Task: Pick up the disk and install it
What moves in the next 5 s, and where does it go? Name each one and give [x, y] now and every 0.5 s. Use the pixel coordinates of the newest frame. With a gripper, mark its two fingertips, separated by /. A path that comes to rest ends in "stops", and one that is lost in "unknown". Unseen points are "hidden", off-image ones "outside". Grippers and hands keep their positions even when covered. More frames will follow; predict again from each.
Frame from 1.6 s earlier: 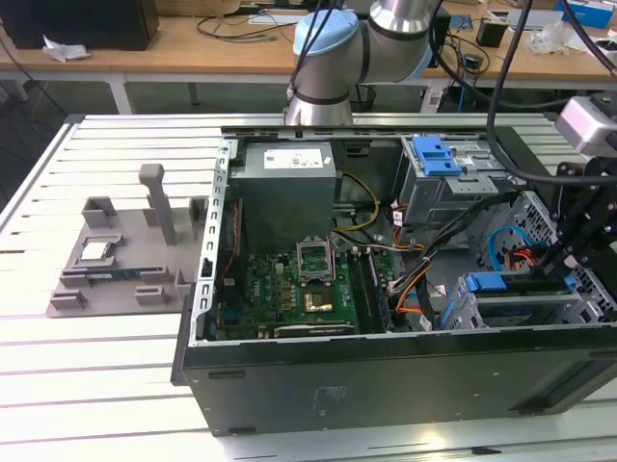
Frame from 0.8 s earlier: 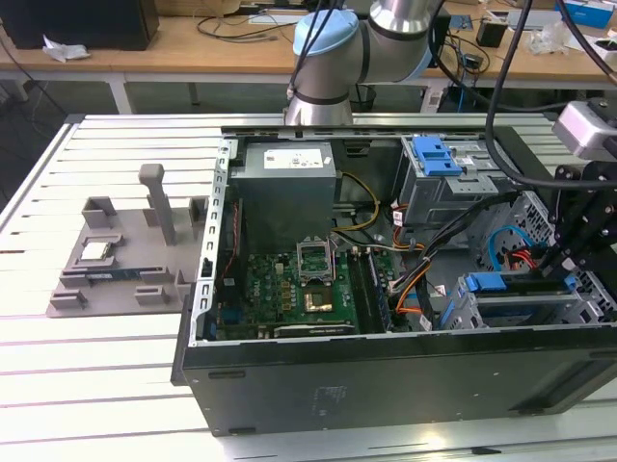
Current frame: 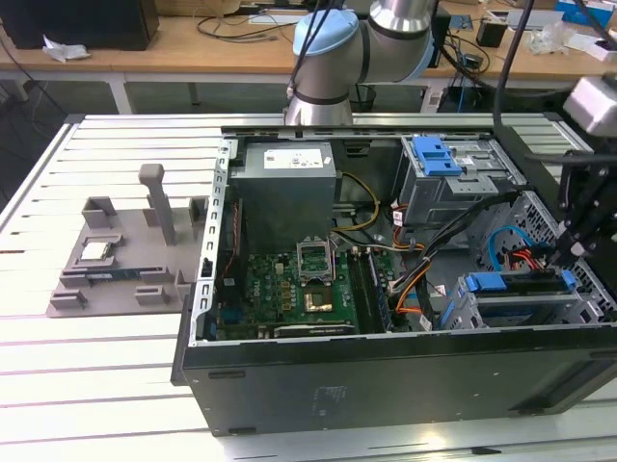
gripper: [552, 256]/[558, 266] [568, 244]/[568, 244] [568, 243]/[569, 243] [567, 240]/[570, 246] [549, 239]/[556, 250] [534, 248]/[541, 258] [534, 249]/[541, 258] [536, 251]/[539, 256] [538, 262]/[541, 267] [531, 270]/[534, 275] [527, 269]/[530, 274]

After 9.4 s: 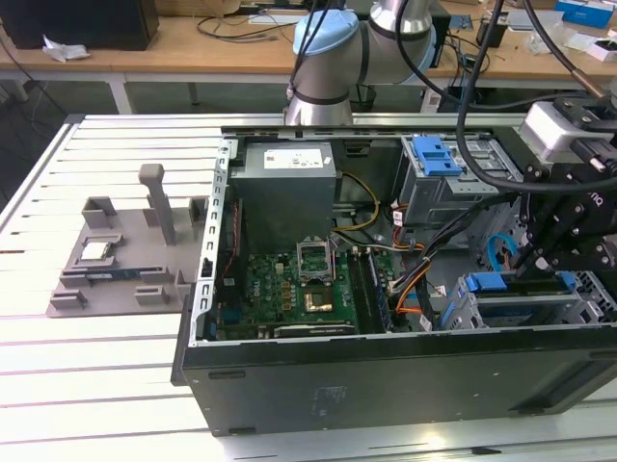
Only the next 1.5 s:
gripper: [521, 269]/[524, 274] [519, 267]/[525, 277] [524, 256]/[531, 266] [536, 243]/[536, 244]

